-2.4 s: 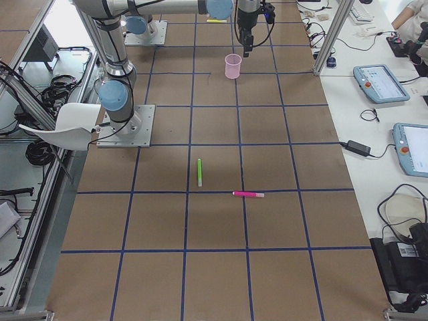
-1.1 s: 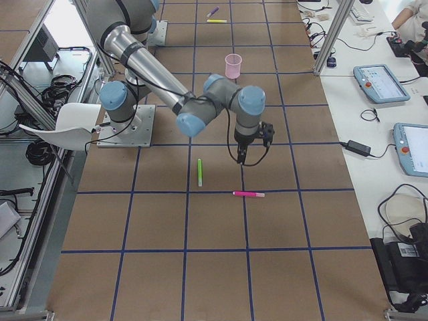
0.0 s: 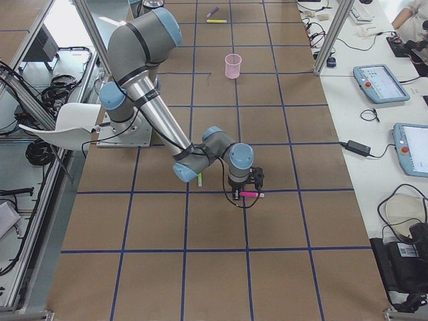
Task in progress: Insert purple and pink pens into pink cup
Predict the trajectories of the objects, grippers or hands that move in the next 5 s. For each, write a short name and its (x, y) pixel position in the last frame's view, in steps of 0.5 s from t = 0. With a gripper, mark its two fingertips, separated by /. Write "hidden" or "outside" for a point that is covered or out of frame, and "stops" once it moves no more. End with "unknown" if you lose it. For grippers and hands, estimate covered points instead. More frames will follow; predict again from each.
pink pen: (248, 194) (249, 193) (253, 180) (258, 135) (249, 89) (239, 65) (232, 51) (233, 56) (233, 62) hidden hidden
robot's left gripper: outside outside (212, 2)/(220, 7) (212, 6)/(219, 11) (213, 9)/(218, 12) (214, 9)/(216, 10) outside outside outside outside outside
robot's right gripper: (236, 187)/(236, 198) (237, 192)/(237, 195) (239, 182)/(239, 185) (248, 132)/(247, 135) (240, 81)/(239, 84) (228, 48)/(226, 50) (226, 35)/(223, 37) (227, 37)/(224, 38) (227, 38)/(224, 39) (229, 39)/(224, 41) (250, 44)/(234, 51)

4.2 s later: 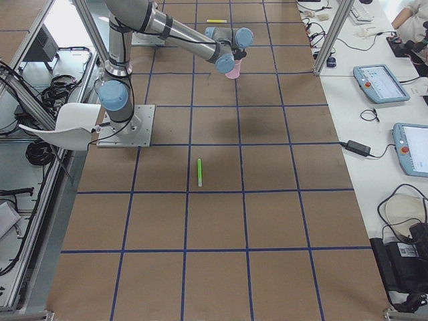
purple pen: hidden hidden (237, 1) (238, 14) (239, 31) (239, 44) (236, 52) (235, 59) (234, 61) stops
robot's left gripper: outside outside outside (249, 10)/(250, 11) (248, 27)/(250, 28) (247, 38)/(248, 40) (245, 47)/(246, 48) (242, 52)/(244, 53) (243, 50)/(245, 52) (240, 45)/(247, 52) (244, 34)/(250, 42)
robot's right gripper: (227, 39)/(224, 39) (234, 40)/(224, 43) (254, 50)/(240, 60) (250, 68)/(243, 81) (258, 61)/(254, 74) (258, 51)/(256, 66) (251, 46)/(254, 60) (246, 54)/(248, 67) stops

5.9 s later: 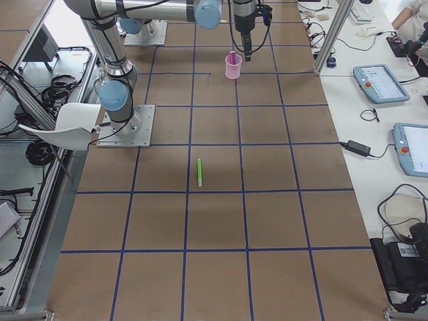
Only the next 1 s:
robot's left gripper: (234, 1)/(235, 10) outside outside

